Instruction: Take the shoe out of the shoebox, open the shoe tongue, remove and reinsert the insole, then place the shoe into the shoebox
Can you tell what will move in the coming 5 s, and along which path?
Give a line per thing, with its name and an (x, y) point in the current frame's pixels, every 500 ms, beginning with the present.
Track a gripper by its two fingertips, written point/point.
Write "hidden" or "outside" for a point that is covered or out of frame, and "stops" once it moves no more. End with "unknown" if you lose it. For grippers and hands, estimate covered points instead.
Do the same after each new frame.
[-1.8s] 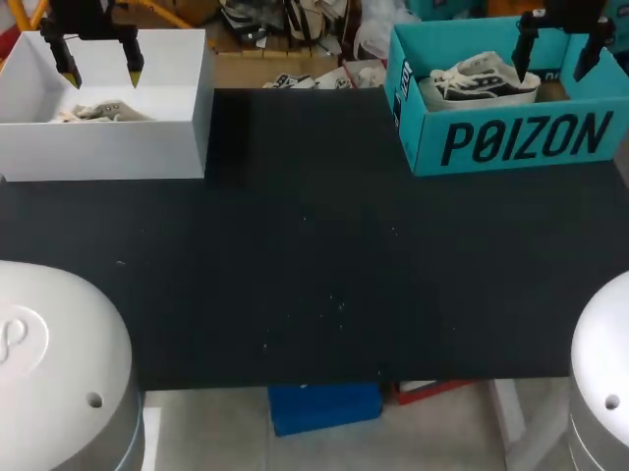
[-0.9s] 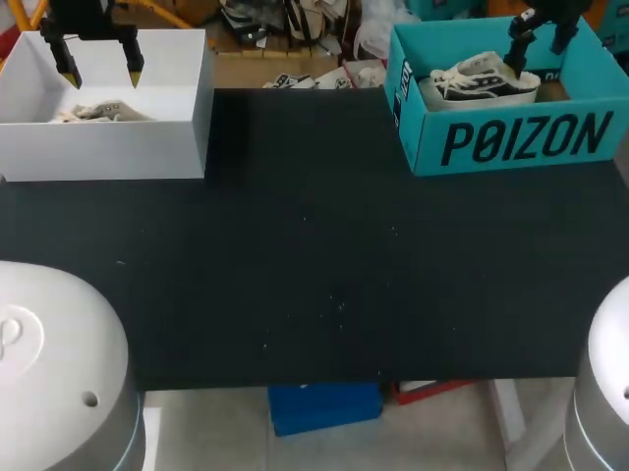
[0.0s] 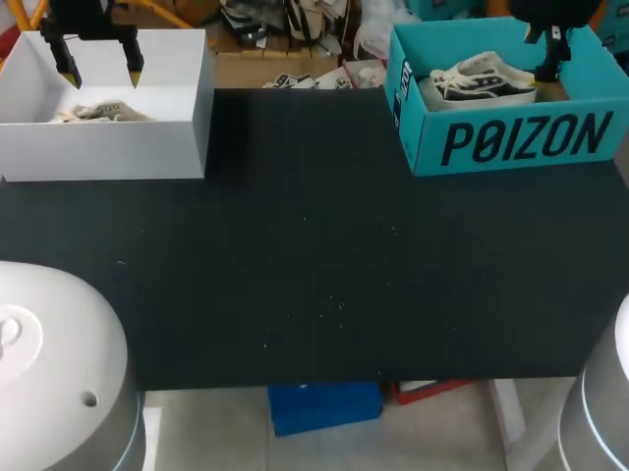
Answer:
black and white canvas sneaker: (480, 87) (480, 87) (480, 87) (480, 87) (480, 87) (481, 87) (485, 79) (509, 51) (521, 29) (482, 41) (426, 101)
robot's right gripper: (531, 81)/(529, 42) (502, 68)/(497, 45) (488, 72)/(484, 59) (487, 82)/(483, 70) (487, 100)/(482, 88) (482, 104)/(481, 102) (490, 87)/(490, 86) (517, 61)/(517, 60) (532, 35)/(532, 34) (485, 43)/(484, 42) (410, 99)/(409, 98)

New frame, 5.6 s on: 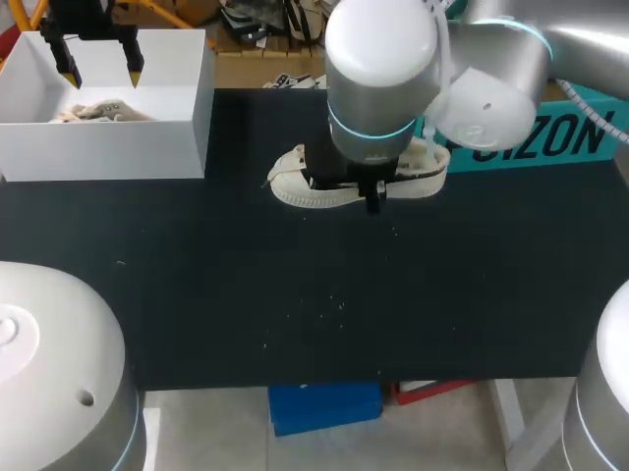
black and white canvas sneaker: (358, 173) (337, 214) (323, 241) stops
robot's right gripper: (366, 189)/(366, 188) (340, 238)/(340, 237) (327, 258)/(327, 244) (329, 248)/(328, 201) (359, 221)/(359, 174) (389, 223)/(387, 175) (392, 224)/(390, 175) (390, 220)/(390, 171) (396, 242)/(396, 196) (394, 253)/(396, 212) (390, 259)/(391, 221)

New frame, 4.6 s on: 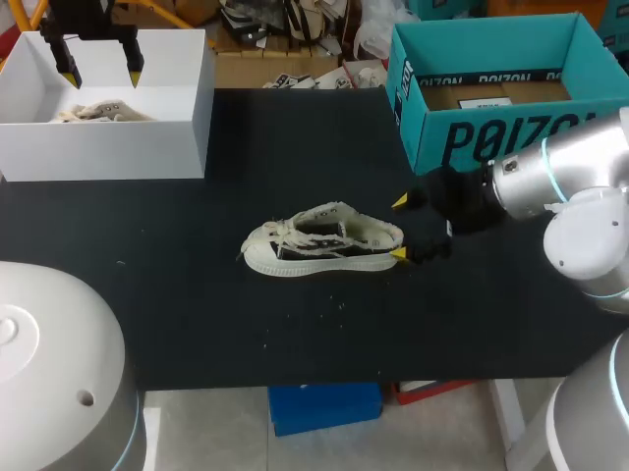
robot's left gripper: (80, 82)/(131, 81) (80, 82)/(131, 81) (80, 82)/(131, 81) (80, 82)/(131, 81) (80, 82)/(131, 81) (88, 86)/(142, 81) (141, 101)/(196, 100) (182, 104)/(238, 111) (230, 127)/(284, 138) (248, 145)/(302, 156) (289, 183)/(340, 193)
robot's right gripper: (393, 252)/(395, 212) (388, 260)/(389, 222) (381, 261)/(382, 224) (375, 263)/(374, 227) (378, 265)/(377, 233) stops

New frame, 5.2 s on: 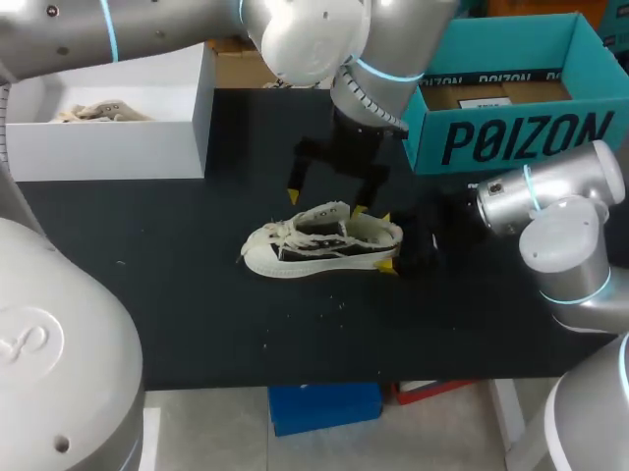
robot's left gripper: (298, 193)/(348, 204) (307, 204)/(356, 216) (314, 209)/(363, 219) (306, 224)/(353, 232) (307, 223)/(353, 231) (317, 228)/(332, 231) (330, 219)/(331, 220) (323, 207)/(324, 208) (292, 210)/(293, 211) (269, 226)/(272, 226) (231, 231)/(268, 234)

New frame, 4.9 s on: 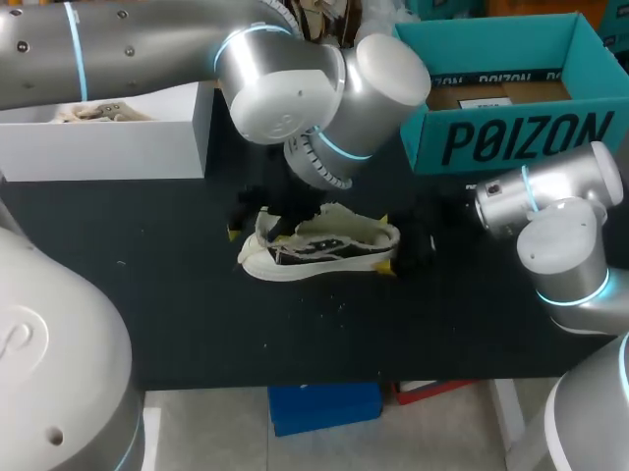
robot's left gripper: (237, 230)/(268, 233) (214, 246)/(260, 249) (219, 239)/(266, 240) (285, 223)/(303, 228) (332, 225)/(332, 226) (326, 219)/(326, 219) (317, 215)/(317, 215) (330, 212)/(330, 212) (331, 222)/(331, 222) (336, 234)/(336, 234) (340, 245)/(340, 245)

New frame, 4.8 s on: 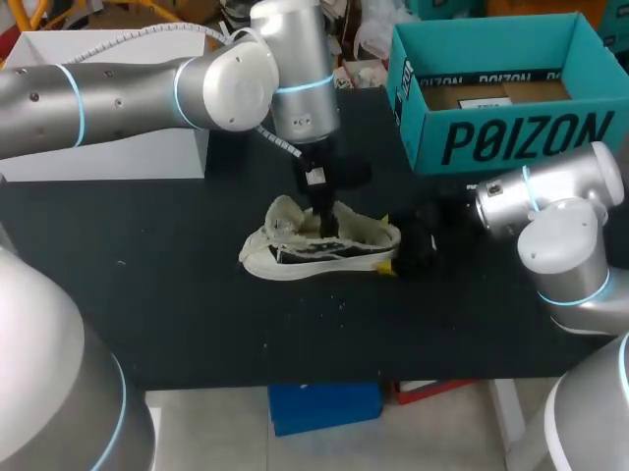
robot's left gripper: (339, 244)/(339, 244) (340, 245)/(340, 245) (342, 247)/(342, 247) (343, 255)/(343, 255) (343, 251)/(344, 258) (338, 251)/(341, 261) (328, 246)/(334, 259) (324, 242)/(329, 253) (324, 248)/(324, 249) (324, 245)/(324, 246) (324, 241)/(324, 243)

